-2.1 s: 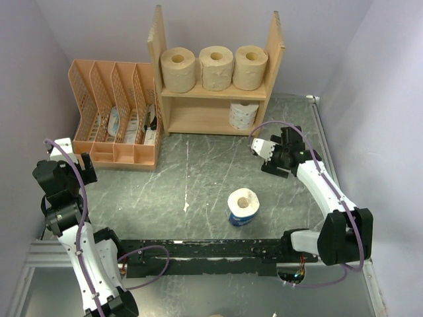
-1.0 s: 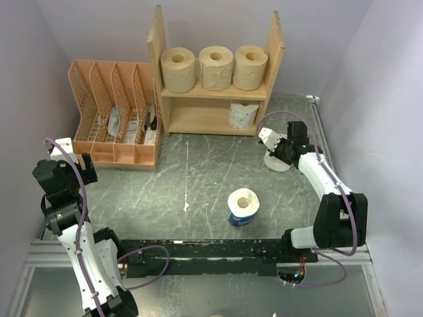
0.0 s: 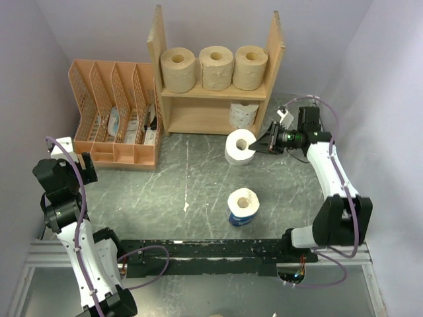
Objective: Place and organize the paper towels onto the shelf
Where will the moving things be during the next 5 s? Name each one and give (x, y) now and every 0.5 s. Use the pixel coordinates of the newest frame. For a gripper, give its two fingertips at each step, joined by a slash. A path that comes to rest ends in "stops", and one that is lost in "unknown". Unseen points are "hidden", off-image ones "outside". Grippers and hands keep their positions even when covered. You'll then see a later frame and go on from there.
white dotted paper roll: (240, 147) (234, 131) (229, 115) (219, 113) (213, 113) (206, 114) (201, 124) (193, 140) (189, 131) (202, 120) (208, 114)
wooden shelf: (215, 83) (215, 83) (215, 83) (214, 83) (208, 82) (200, 81) (200, 81) (200, 81) (200, 81) (203, 79) (204, 78)
brown paper roll: (178, 70) (178, 70) (178, 70) (177, 70) (171, 68) (163, 66) (163, 66) (163, 66) (163, 66) (166, 65) (167, 65)
brown paper roll: (216, 68) (216, 68) (216, 68) (215, 68) (209, 67) (200, 67) (200, 67) (200, 67) (200, 67) (203, 64) (204, 63)
brown paper roll: (250, 67) (250, 67) (250, 67) (249, 68) (243, 68) (235, 69) (235, 69) (235, 69) (235, 69) (238, 64) (238, 62)
white dotted paper roll: (243, 113) (243, 112) (243, 112) (242, 112) (237, 111) (230, 111) (230, 111) (230, 111) (230, 111) (232, 106) (234, 104)
robot's right gripper: (251, 148)/(252, 148) (246, 128)/(246, 130) (236, 114)/(237, 116) (227, 112)/(227, 114) (225, 108)/(225, 110) (212, 116)/(213, 118) (214, 126)/(216, 128) (201, 141)/(203, 143) (197, 130)/(199, 132) (210, 120)/(211, 122) (224, 107)/(225, 110)

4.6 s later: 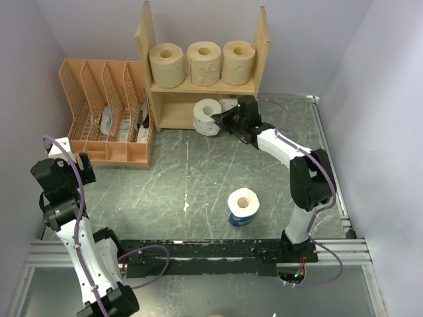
robot's left gripper: (62, 172)/(87, 166) (62, 172)/(88, 166) (62, 172)/(88, 166) (62, 172)/(88, 166) (71, 156)/(97, 157) (133, 137)/(149, 152) (197, 155)/(205, 175) (222, 180)/(229, 189) (229, 193)/(236, 200) (235, 196)/(240, 200) (239, 199)/(239, 199)
robot's right gripper: (214, 118)/(215, 120) (222, 106)/(223, 108) (219, 101)/(221, 107) (216, 105)/(224, 124) (214, 121)/(230, 120) (266, 157)/(289, 149) (288, 166)/(311, 166) stops

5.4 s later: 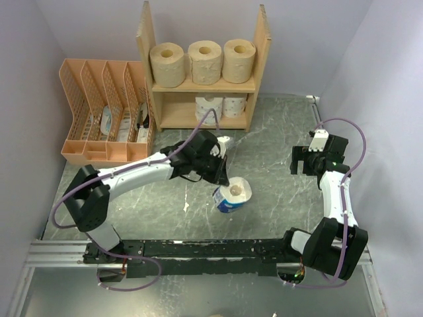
blue-wrapped paper roll: (232, 195) (202, 159) (188, 134) (178, 113) (180, 113) (181, 116) (180, 116) (179, 128) (177, 147) (176, 158) (176, 158)
robot's left gripper: (228, 184)/(228, 184) (196, 152)/(196, 152) (178, 129)/(178, 129) (171, 110)/(171, 110) (171, 110)/(174, 108) (168, 106)/(175, 99) (168, 107)/(176, 100) (164, 110)/(174, 103) (172, 114)/(177, 112) (169, 123)/(181, 137) (180, 157)/(182, 177)

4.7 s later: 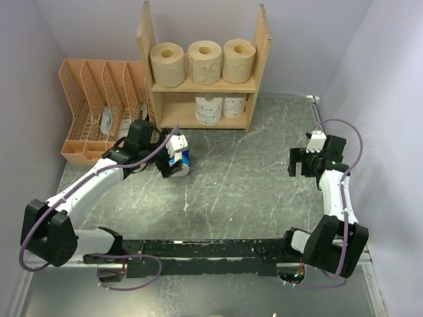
blue-wrapped paper roll: (176, 158) (176, 158) (177, 157) (177, 157) (178, 156) (181, 160) (189, 163) (190, 144) (181, 124) (180, 114) (181, 108)
robot's left gripper: (176, 147)/(183, 168) (180, 160)/(182, 180) (181, 156)/(183, 176) (180, 155)/(183, 173) (183, 158)/(183, 162) (188, 154)/(188, 154) (190, 153)/(190, 153) (183, 134)/(183, 134) (169, 116)/(169, 116) (162, 105)/(162, 105) (170, 103)/(170, 103)

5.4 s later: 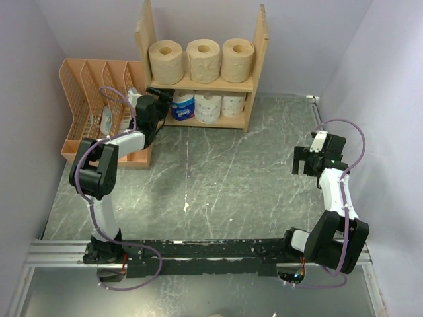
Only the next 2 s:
robot's left gripper: (168, 103)/(174, 89) (160, 100)/(169, 87) (153, 118)/(166, 107) (134, 140)/(153, 137) unknown
robot's right gripper: (294, 169)/(318, 170) (296, 167)/(321, 170) (300, 162)/(325, 166) (302, 158)/(327, 163) unknown

